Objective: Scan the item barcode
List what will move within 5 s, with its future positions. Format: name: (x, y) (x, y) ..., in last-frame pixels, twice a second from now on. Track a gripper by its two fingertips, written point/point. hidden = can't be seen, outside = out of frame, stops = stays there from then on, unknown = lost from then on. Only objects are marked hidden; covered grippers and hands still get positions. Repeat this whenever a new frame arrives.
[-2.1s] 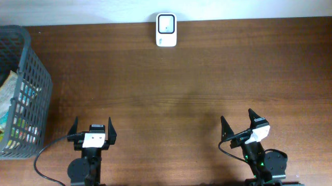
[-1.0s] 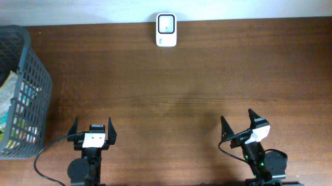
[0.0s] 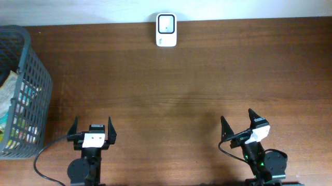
teal tissue pack: (4, 120) (4, 120) (4, 120) (4, 120) (4, 120) (4, 120) (4, 120) hidden hidden hidden (40, 46)
robot's left gripper: (77, 117)/(107, 119) (76, 118)/(106, 118) (77, 117)/(107, 118) (62, 95)/(99, 101) (58, 42)/(95, 49) outside/(24, 29) outside outside/(15, 104) (4, 122)/(16, 113) (4, 111)/(7, 109) (44, 50)/(48, 49)

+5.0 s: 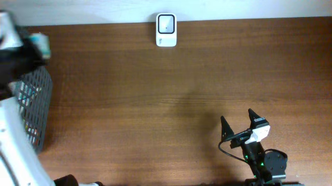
teal tissue pack: (40, 46) (132, 72) (179, 89) (196, 95) stops
robot's left gripper: (44, 50)/(48, 49) (135, 83)/(138, 82) (185, 87)/(190, 87) (168, 84)/(190, 89) outside/(21, 45) outside/(1, 105) outside/(9, 119) (1, 135)/(20, 117) outside/(21, 123) outside/(16, 118) outside

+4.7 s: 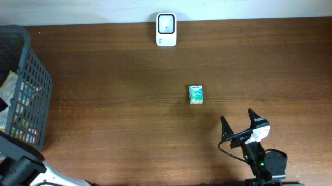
cream snack bag: (10, 97) (10, 97) (10, 97) (10, 98) (11, 100) (6, 69) (36, 44) (100, 80) (132, 109) (142, 112) (152, 115)
robot's left gripper: outside/(2, 106) outside outside/(16, 75) outside/(22, 88) (12, 98)/(15, 97) outside (21, 21)/(21, 21) (119, 70)/(119, 70) (140, 106)/(140, 106) (157, 94)/(157, 94) (149, 91)/(172, 91)

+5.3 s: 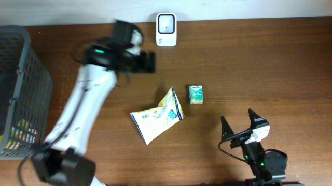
robot's left gripper: (123, 61)/(150, 60) outside outside outside/(11, 116) outside/(24, 119) (2, 124)/(25, 112) (1, 116)/(20, 105) outside/(8, 118) outside/(2, 124) (3, 126)/(4, 124) (3, 129)/(3, 128)

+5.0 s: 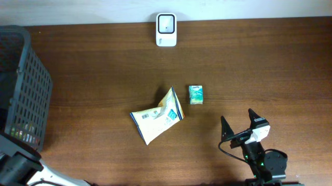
green drink carton: (16, 131) (30, 90) (95, 56) (139, 84) stops
small orange packet: (30, 136) (30, 140) hidden (30, 140) (30, 140) (30, 140) (32, 140) (35, 141) (36, 143) hidden (81, 57)
robot's left gripper: (3, 129)/(3, 129) outside (107, 45)/(107, 45) (132, 73)/(146, 74) (71, 34)/(98, 29) outside (13, 137)/(29, 114) (25, 140)/(36, 125) (38, 136)/(38, 136) outside (72, 43)/(72, 43)

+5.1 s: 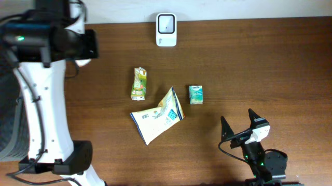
small orange packet: (81, 57) (100, 78) (118, 99) (129, 111) stops
robot's left gripper: (90, 49)/(90, 49) (127, 78)/(127, 78) (115, 92)/(136, 93) (88, 64)/(120, 63) (17, 53)/(54, 42) outside/(25, 48) stops

